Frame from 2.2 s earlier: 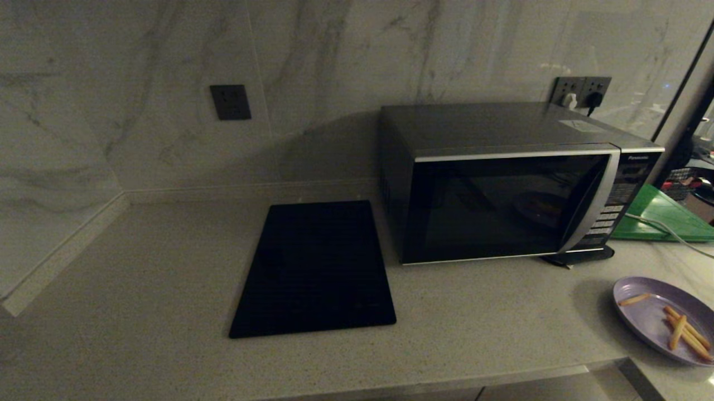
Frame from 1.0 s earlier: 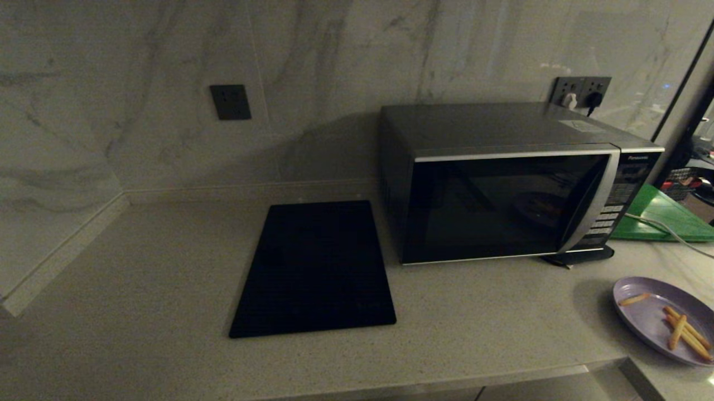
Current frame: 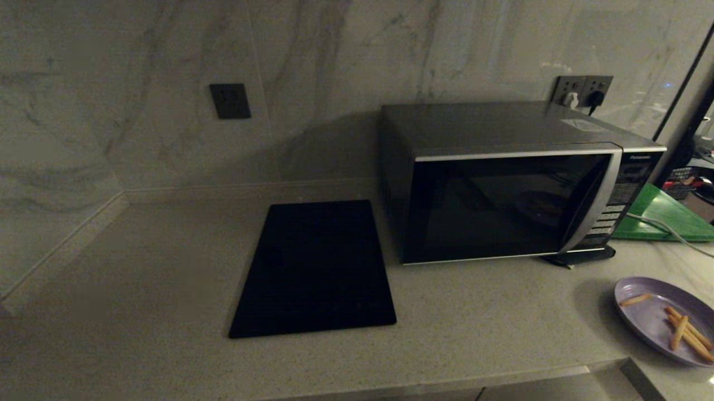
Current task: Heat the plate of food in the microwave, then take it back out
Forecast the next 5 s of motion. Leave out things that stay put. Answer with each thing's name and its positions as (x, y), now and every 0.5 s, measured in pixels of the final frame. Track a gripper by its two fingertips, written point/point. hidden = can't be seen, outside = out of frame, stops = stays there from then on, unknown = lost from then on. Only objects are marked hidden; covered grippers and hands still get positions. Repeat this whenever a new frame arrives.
robot's right gripper: outside outside (690, 221)/(692, 221) (674, 222)/(676, 223) (634, 218)/(635, 219) (624, 228)/(626, 229) (597, 219)/(633, 237) (579, 217)/(626, 242) (568, 219)/(614, 244) (573, 211)/(619, 235) (582, 209)/(629, 234)

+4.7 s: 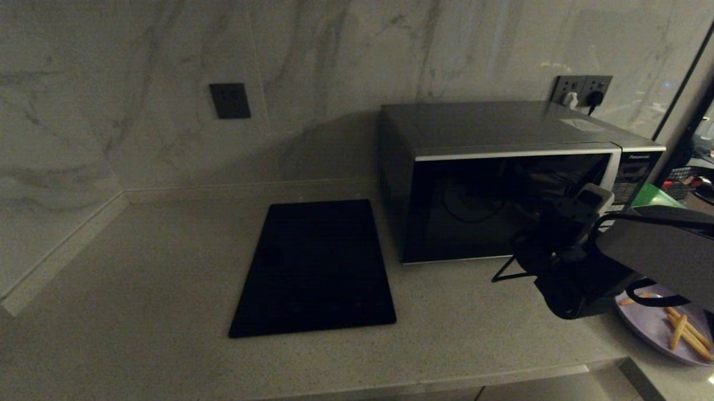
microwave door: (504, 206) (504, 206) (506, 206) (508, 206) (510, 207) (519, 212) (515, 213) (513, 211) stops
robot's right gripper: (577, 209)/(623, 233) (588, 212)/(637, 237) (592, 212)/(643, 239) (598, 217)/(626, 232) (603, 220)/(628, 233) (611, 228)/(617, 231) (592, 231)/(599, 234) (561, 230)/(596, 244) (564, 188)/(618, 208) (683, 55)/outside outside

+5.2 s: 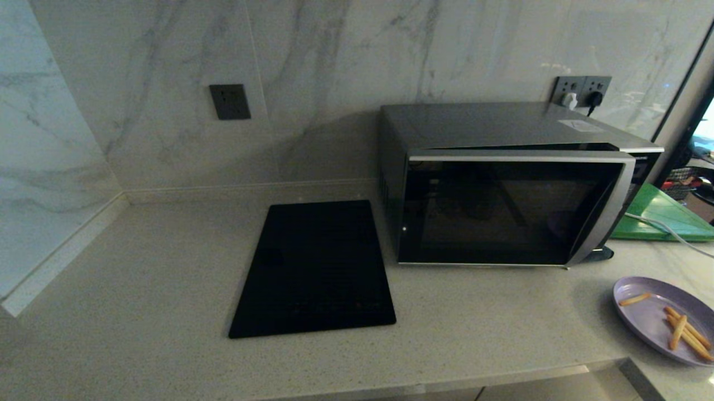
microwave door: (510, 209) (510, 209) (510, 209) (510, 209) (510, 209) (510, 209) (510, 209) (513, 212) (525, 222) (533, 230) (537, 233)
robot's right gripper: outside outside (645, 77)/(694, 125) (611, 131)/(670, 158) (616, 142)/(646, 154) (626, 141)/(627, 141) (610, 145)/(611, 145) (608, 158)/(609, 159) (609, 184)/(610, 185) (624, 163)/(626, 164) (652, 149)/(654, 149)

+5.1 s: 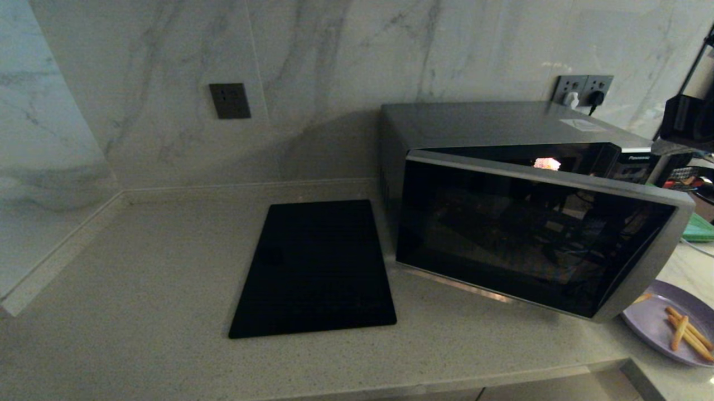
microwave door: (538, 234) (538, 235) (543, 250) (523, 293) (469, 296) (475, 297) (469, 297) (458, 294) stops
robot's right gripper: (653, 152)/(655, 152) (632, 179)/(634, 179) (625, 202)/(627, 202) (645, 230)/(647, 231) (597, 271)/(598, 271) (553, 319)/(555, 319) (550, 330)/(551, 330) (571, 285)/(573, 285) outside outside outside

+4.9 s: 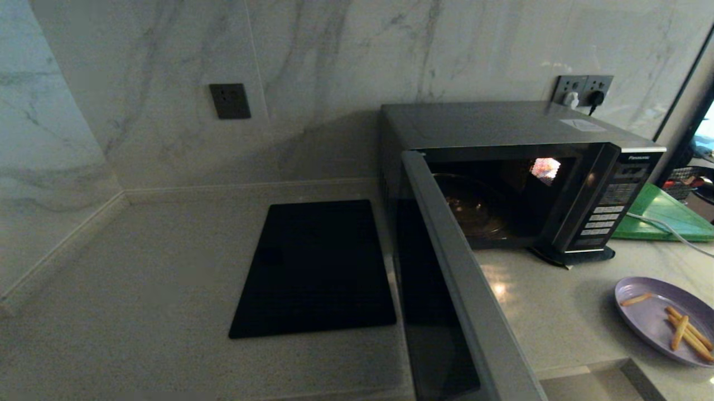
purple plate of fries: (674, 322) (674, 322) (674, 322) (674, 322) (674, 322) (674, 322) (673, 321) (676, 314) (683, 310) (675, 307) (658, 300)
robot's right gripper: outside outside outside outside (713, 330)/outside (708, 329)/outside outside outside outside outside outside

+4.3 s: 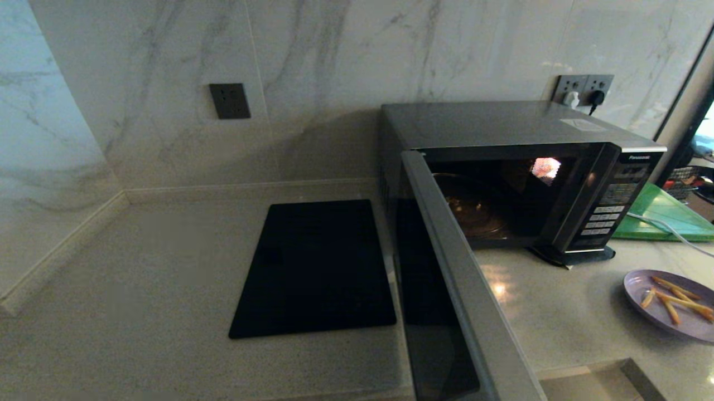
purple plate of fries: (684, 310) (666, 303) (648, 297) (621, 287) (555, 242) (510, 211) (488, 201) (474, 208) (471, 216) stops
robot's right gripper: outside outside outside (693, 320)/(694, 321) (611, 274)/(613, 276) (553, 230)/(554, 231) (528, 220)/(529, 221) (508, 235)/(509, 236) (507, 237)/(508, 238) (505, 238)/(505, 239) (502, 230)/(513, 244)

